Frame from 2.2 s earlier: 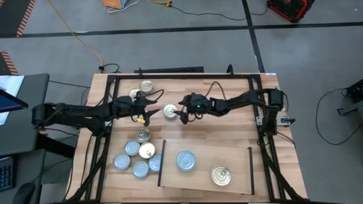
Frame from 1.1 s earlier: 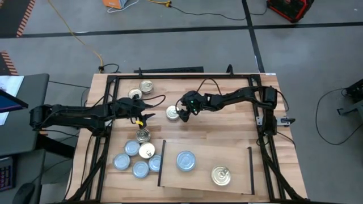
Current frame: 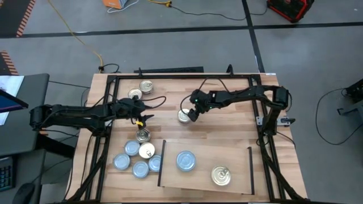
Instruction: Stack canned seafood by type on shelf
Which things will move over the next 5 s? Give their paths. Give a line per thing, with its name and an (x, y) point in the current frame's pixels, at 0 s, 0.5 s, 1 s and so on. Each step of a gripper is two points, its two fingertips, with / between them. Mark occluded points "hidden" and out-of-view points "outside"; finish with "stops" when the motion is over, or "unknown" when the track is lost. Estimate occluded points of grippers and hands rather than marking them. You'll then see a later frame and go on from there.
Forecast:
blue-labelled pull-tab tuna can: (184, 116) (198, 114) (198, 114) (198, 114) (200, 115) (208, 118) (207, 118) (207, 119) hidden hidden (208, 111)
robot's right gripper: (192, 114)/(198, 108) (203, 113)/(209, 107) (208, 114)/(214, 110) (203, 116)/(209, 113) (206, 115)/(207, 115) (212, 115)/(213, 115) (215, 117)/(218, 114) (206, 122)/(212, 115) (202, 122)/(210, 115) (205, 120)/(210, 115) (208, 114)/(211, 108)

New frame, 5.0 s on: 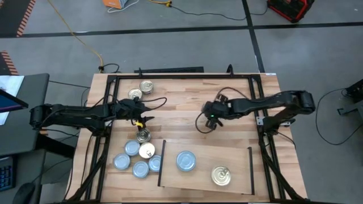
blue-labelled pull-tab tuna can: (208, 111) (208, 115) (204, 120) (204, 126) (203, 131) (203, 133) (203, 135) (209, 149) (215, 167) (220, 173) (223, 170)
robot's left gripper: (153, 109)/(155, 116) (165, 104)/(166, 113) (187, 116)/(188, 128) (198, 118)/(198, 132) (201, 126)/(200, 135) (202, 125)/(201, 133) (200, 129)/(200, 136) (205, 144)/(204, 152) (215, 159)/(212, 166) (219, 167)/(214, 172) (222, 165)/(217, 171)
robot's right gripper: (208, 114)/(211, 108) (210, 120)/(211, 111) (205, 125)/(206, 116) (205, 133)/(205, 124) (204, 135)/(205, 125) (204, 138)/(205, 125) (217, 134)/(218, 117) (218, 125)/(222, 110) (220, 115)/(225, 103) (222, 108)/(229, 97) (222, 108)/(229, 97)

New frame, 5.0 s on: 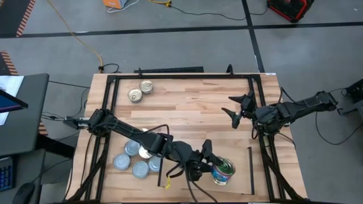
blue-labelled pull-tab tuna can: (223, 170) (218, 157) (216, 154) (219, 171) (221, 180) (219, 179) (215, 182) (220, 178) (220, 182) (222, 179) (224, 175)
robot's left gripper: (222, 165)/(217, 171) (217, 154)/(214, 160) (213, 146)/(212, 153) (216, 171)/(213, 181) (222, 172)/(219, 179) (217, 174)/(214, 181) (213, 176)/(212, 184) (220, 179)/(220, 184) (216, 178)/(215, 183) (220, 177)/(218, 182) (223, 169)/(220, 174)
robot's right gripper: (222, 108)/(229, 97) (223, 125)/(226, 110) (231, 144)/(230, 128) (234, 154)/(232, 138) (230, 145)/(230, 129) (227, 140)/(228, 124) (224, 129)/(228, 115) stops

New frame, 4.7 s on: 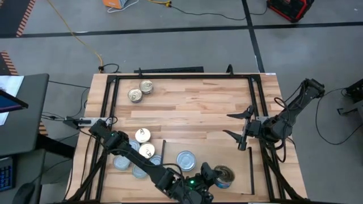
robot's left gripper: (222, 172)/(219, 178) (223, 167)/(220, 173) (222, 169)/(218, 176) (222, 173)/(217, 181) (222, 175)/(216, 184) (222, 174)/(216, 183) (223, 172)/(218, 182) (226, 167)/(221, 177) (225, 173)/(219, 182) (212, 170)/(207, 183) (190, 143)/(188, 153)
robot's right gripper: (224, 129)/(227, 115) (224, 129)/(227, 115) (224, 129)/(227, 115) (224, 129)/(227, 115) (226, 135)/(228, 120) (237, 161)/(232, 144) (237, 183)/(231, 166) (239, 181)/(233, 164) (240, 178)/(234, 160) (237, 173)/(233, 156) (230, 151)/(228, 135)

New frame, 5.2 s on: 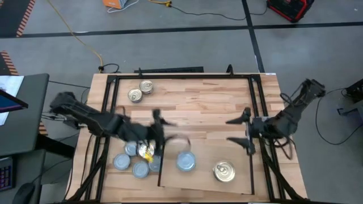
blue-labelled pull-tab tuna can: (135, 95) hidden (135, 95) (136, 96) (136, 97) hidden (151, 102) (154, 105) stops
robot's left gripper: (178, 124)/(178, 134) (152, 89)/(156, 96) (142, 86)/(146, 91) (137, 93)/(141, 98) (142, 98)/(146, 103) (150, 102)/(152, 106) (152, 108)/(152, 108) (151, 109)/(151, 109) (154, 102)/(155, 108) (157, 102)/(155, 112) (157, 99)/(153, 108)
robot's right gripper: (226, 137)/(226, 122) (207, 115)/(209, 103) (195, 114)/(197, 104) (198, 110)/(199, 100) (197, 113)/(199, 102) (197, 113)/(199, 102) (197, 113)/(199, 102) (197, 113)/(199, 102) (198, 112)/(199, 102) (197, 112)/(199, 103) (197, 108)/(198, 98)

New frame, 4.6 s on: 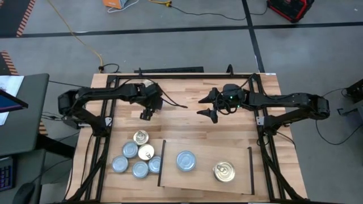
blue-labelled pull-tab tuna can: (155, 106) (155, 105) (155, 103) (163, 93) (177, 97) (187, 107) (191, 113) (191, 114) (192, 117) (211, 133) (222, 154)
robot's left gripper: (157, 102)/(154, 112) (157, 99)/(153, 108) (156, 102)/(154, 108) (161, 92)/(160, 98) (179, 89)/(179, 96) (186, 101)/(188, 109) (189, 103)/(191, 112) (190, 104)/(192, 112) (188, 100)/(190, 116) (186, 123)/(184, 139) (179, 135)/(178, 151)
robot's right gripper: (197, 112)/(199, 102) (197, 107)/(198, 98) (197, 108)/(199, 98) (198, 109)/(200, 99) (197, 114)/(198, 102) (197, 123)/(196, 110) (196, 123)/(195, 107) (196, 116)/(195, 105) (196, 120)/(195, 112) (217, 136)/(213, 130) (219, 147)/(219, 143)

